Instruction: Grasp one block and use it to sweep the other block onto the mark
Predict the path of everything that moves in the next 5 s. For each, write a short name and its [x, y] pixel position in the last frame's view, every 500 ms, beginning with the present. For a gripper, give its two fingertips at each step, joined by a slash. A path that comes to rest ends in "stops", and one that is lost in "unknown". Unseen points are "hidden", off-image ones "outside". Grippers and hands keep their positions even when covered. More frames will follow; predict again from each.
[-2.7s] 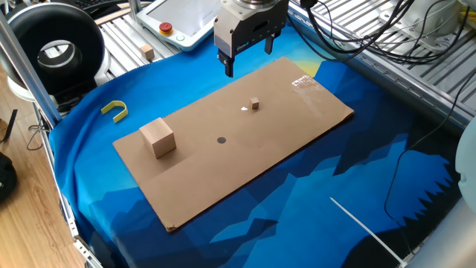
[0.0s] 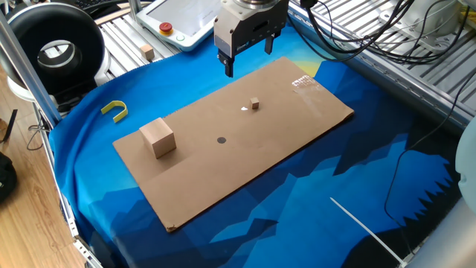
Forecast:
gripper: [229, 71]/[267, 50] [229, 71]/[267, 50] [229, 71]/[267, 50] [240, 57]/[242, 56] [235, 55]/[238, 54] stops

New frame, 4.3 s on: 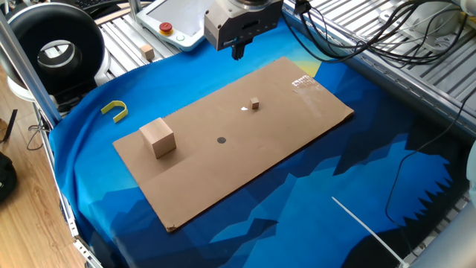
gripper: [235, 54]/[238, 53] [235, 54]/[238, 53] [235, 54]/[238, 53] [237, 54]/[240, 53] [236, 55]/[238, 54] [234, 56]/[236, 55] [241, 60]/[244, 59] [242, 62]/[245, 61] [245, 61]/[248, 60] [250, 60]/[253, 59] [226, 59]/[229, 58]

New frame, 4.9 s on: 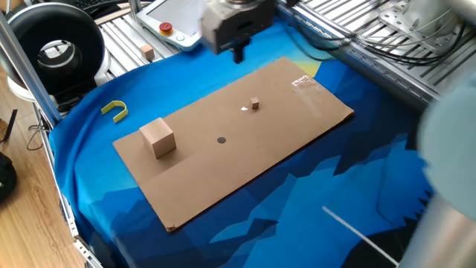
gripper: [237, 59]/[239, 57] [192, 68]/[195, 67] [151, 98]/[154, 97] [142, 118]/[145, 117] [131, 123]/[157, 111] [131, 123]/[165, 106] [135, 127]/[169, 113] [138, 132]/[172, 119] [144, 137]/[170, 126] [148, 139]/[166, 132] [157, 132]/[160, 131]

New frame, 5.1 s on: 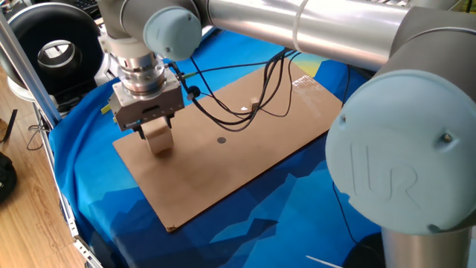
large wooden block: [157, 135] [161, 108] [184, 83] [226, 71] [238, 76] [252, 75] [266, 73] [275, 75] [268, 76] [263, 82] [263, 85]
gripper: [155, 130]/[158, 129] [156, 110]/[159, 110] [185, 78]/[188, 77] [227, 67]/[229, 66] [237, 70]/[239, 69] [231, 76]/[234, 75] [264, 67]/[267, 66] [274, 71]/[276, 70] [268, 71]/[270, 70] [262, 77]/[263, 76] [262, 80]/[264, 79]

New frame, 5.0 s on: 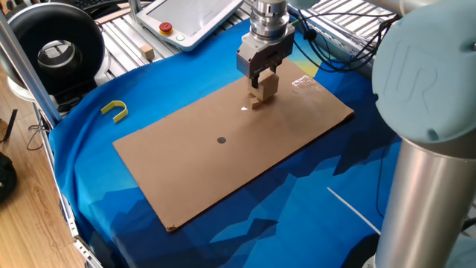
large wooden block: [263, 85] [260, 89] [260, 100] [259, 99] [250, 102] [251, 98] [248, 101] [243, 106] [246, 102] [252, 91] [254, 81]
small wooden block: [254, 103] [252, 104] [246, 112] [244, 115] [239, 118] [237, 120] [235, 122] [231, 125] stops
gripper: [262, 80]/[264, 79] [259, 86]/[261, 85] [257, 98]/[259, 97] [259, 94]/[261, 92] [250, 97]/[252, 96] [249, 94]/[251, 92] [248, 95]/[250, 94] [243, 102]/[245, 101] [243, 101]/[245, 100] [253, 83]/[255, 82] [254, 74]/[256, 73]

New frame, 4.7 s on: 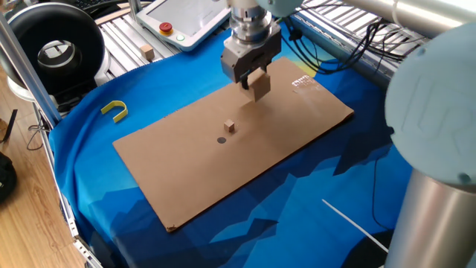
large wooden block: [254, 85] [253, 79] [248, 76] [232, 92] [231, 98] [234, 100] [232, 106] [233, 109] [239, 108] [242, 113] [238, 116]
gripper: [255, 79]/[257, 78] [251, 72]/[253, 71] [249, 71]/[251, 69] [230, 87]/[233, 85] [227, 97]/[229, 96] [232, 95]/[234, 93] [230, 103]/[232, 101] [229, 105]/[231, 103] [240, 103]/[242, 101] [241, 108]/[243, 107] [237, 112]/[239, 111]

